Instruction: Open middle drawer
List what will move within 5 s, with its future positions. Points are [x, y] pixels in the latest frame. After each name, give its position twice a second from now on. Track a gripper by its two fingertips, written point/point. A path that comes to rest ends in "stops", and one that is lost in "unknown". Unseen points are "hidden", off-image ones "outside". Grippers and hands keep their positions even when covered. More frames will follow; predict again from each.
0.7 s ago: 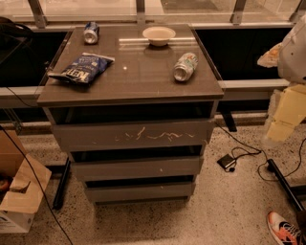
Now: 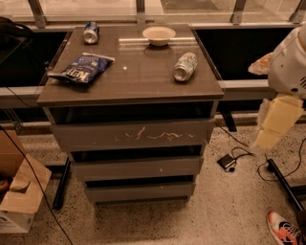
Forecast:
robot gripper: [250, 70]/[257, 151] [226, 93]/[228, 170] [209, 116]/[206, 181] [199, 132]/[191, 185] [196, 138]/[184, 188] [190, 147]/[174, 190] [185, 154]/[168, 189] [181, 155]/[164, 187] [179, 152]/[164, 180] [175, 154]/[162, 176] [169, 161]/[164, 174]

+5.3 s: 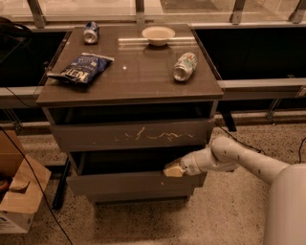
gray middle drawer: [137, 172] [137, 173] [137, 175] [137, 176] [137, 176] [137, 176] [137, 176] [137, 176] [137, 176] [137, 180] [137, 184]
robot gripper: [165, 167]/[164, 172] [170, 180]/[168, 196] [174, 194]/[172, 220] [177, 200]/[173, 234] [175, 189]/[169, 226] [172, 178]/[166, 212] [169, 166]/[163, 197] [172, 167]/[165, 195] [170, 172]/[164, 196] [169, 182]/[166, 197] [168, 191]/[167, 204]

